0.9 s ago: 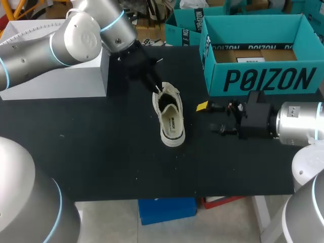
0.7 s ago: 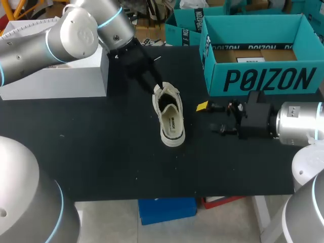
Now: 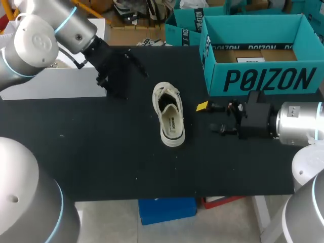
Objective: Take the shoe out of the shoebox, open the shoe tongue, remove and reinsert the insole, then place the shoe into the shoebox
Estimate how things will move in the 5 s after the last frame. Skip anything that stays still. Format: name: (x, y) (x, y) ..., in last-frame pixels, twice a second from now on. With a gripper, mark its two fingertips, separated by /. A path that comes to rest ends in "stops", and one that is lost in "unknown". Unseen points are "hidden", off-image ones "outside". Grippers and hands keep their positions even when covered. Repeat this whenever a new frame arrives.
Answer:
cream and black sneaker: (169, 114) (169, 114) (169, 114) (169, 114) (169, 114) (169, 114) (169, 114) (169, 114) (169, 114) (167, 107) (164, 84)
robot's left gripper: (146, 79)/(128, 98) (134, 84)/(115, 103) (149, 86)/(126, 99) (160, 96)/(136, 103) (163, 102)/(142, 106) (160, 108)/(147, 109) (164, 113)/(152, 114) (164, 116)/(153, 116) (159, 115)/(158, 115) (158, 108)/(157, 108) (157, 84)/(156, 84)

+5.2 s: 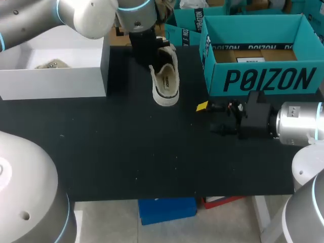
cream and black sneaker: (164, 71) (134, 41) (94, 33) (56, 26) (45, 29) (43, 30) (44, 26) (46, 25) (50, 34) (52, 43) (53, 50)
robot's left gripper: (154, 69)/(153, 70) (119, 35)/(118, 36) (73, 27)/(73, 27) (49, 33)/(49, 34) (41, 36)/(41, 37) (39, 37)/(39, 38) (41, 32)/(41, 33) (46, 32)/(45, 32) (49, 41)/(49, 41) (51, 48)/(51, 49) (53, 55)/(53, 56)

